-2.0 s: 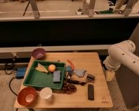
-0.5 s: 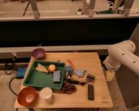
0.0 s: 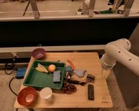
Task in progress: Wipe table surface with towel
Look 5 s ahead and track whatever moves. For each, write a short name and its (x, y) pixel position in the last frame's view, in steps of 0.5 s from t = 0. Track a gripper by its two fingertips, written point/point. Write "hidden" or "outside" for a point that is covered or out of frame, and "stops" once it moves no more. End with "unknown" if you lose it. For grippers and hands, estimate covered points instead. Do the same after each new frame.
robot's right gripper: (103, 78)/(99, 63) (97, 77)/(95, 62) (94, 77)/(92, 63) (91, 79)/(89, 64) (90, 80)/(88, 65) (89, 80)/(87, 66) (89, 80)/(87, 67) (89, 80)/(87, 67) (89, 80)/(87, 68) (89, 81)/(87, 68) (89, 81)/(87, 69)

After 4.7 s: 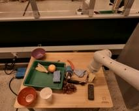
robot's right gripper: (89, 81)/(87, 68) (89, 81)/(87, 69) (88, 81)/(86, 68) (84, 79)/(82, 66) (82, 78)/(81, 66) (82, 78)/(79, 66) (82, 79)/(80, 67) (83, 79)/(81, 68) (83, 78)/(81, 69) (83, 76)/(82, 72) (83, 74)/(83, 72)

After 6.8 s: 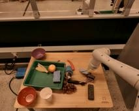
small grey-blue towel: (84, 72) (84, 71) (84, 70) (86, 67) (91, 65) (87, 63) (81, 62) (82, 66) (86, 70) (89, 66) (86, 63)
robot's right gripper: (88, 72)/(88, 70) (88, 72)/(88, 70) (87, 71)/(87, 69) (89, 69)/(89, 67) (95, 67)/(96, 65) (91, 64)/(91, 63) (84, 63)/(84, 62) (85, 68)/(85, 66) (90, 72)/(90, 70) (93, 68)/(93, 66) (89, 64)/(89, 62)

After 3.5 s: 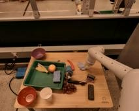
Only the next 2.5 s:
small grey-blue towel: (82, 66) (86, 70) (89, 66) (86, 63) (82, 62) (84, 67)
robot's right gripper: (85, 68)/(85, 66) (90, 72)/(90, 70) (93, 68)/(93, 66) (89, 64)/(89, 62) (84, 64)/(84, 62) (87, 69)/(86, 67)

